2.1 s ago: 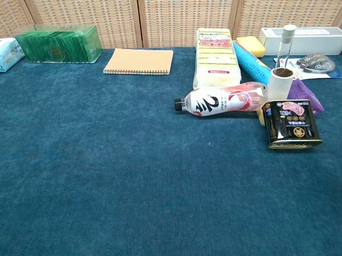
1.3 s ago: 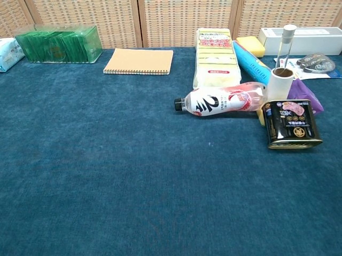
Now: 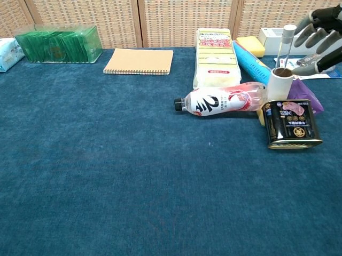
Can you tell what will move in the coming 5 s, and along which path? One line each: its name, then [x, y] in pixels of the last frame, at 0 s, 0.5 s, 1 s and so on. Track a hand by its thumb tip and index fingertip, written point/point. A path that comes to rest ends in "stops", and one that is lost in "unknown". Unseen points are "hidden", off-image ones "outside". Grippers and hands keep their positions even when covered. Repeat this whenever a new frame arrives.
glass test tube with white stopper: [282, 63] [282, 63] [282, 63] [282, 65] [282, 64] [283, 57] [291, 46] [301, 30] [320, 7] [341, 5] hidden
black and grey robot hand: [293, 71]/[293, 34] [279, 73]/[278, 43] [277, 69]/[278, 46] [276, 67]/[279, 49] [273, 62]/[279, 47] [273, 53]/[282, 38] [280, 37]/[292, 22] [287, 19]/[302, 3] outside outside outside

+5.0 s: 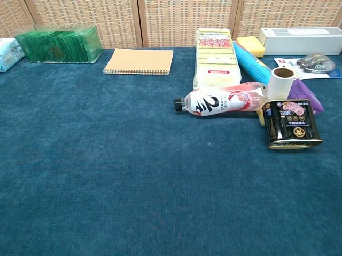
glass test tube with white stopper: hidden hidden hidden [341, 51] [341, 46] [316, 26] [295, 22] [293, 26] [295, 30] [286, 41] [282, 52]
black and grey robot hand: outside outside outside outside outside outside outside [281, 1]/[297, 0] [279, 12]/[296, 3] [268, 34]/[282, 20] [263, 46]/[276, 32]

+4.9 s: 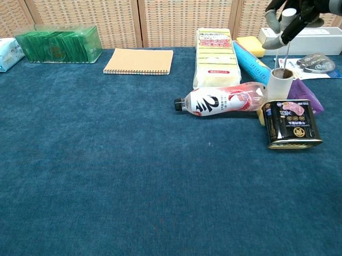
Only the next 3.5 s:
glass test tube with white stopper: [283, 51] [281, 57] [283, 55] [278, 62] [277, 63] [279, 65] stops
black and grey robot hand: [263, 46]/[277, 32] [266, 47]/[268, 34] [270, 44]/[262, 21] [267, 53]/[257, 25] [276, 54]/[264, 14] [300, 49]/[287, 4] [335, 62]/[313, 11] outside

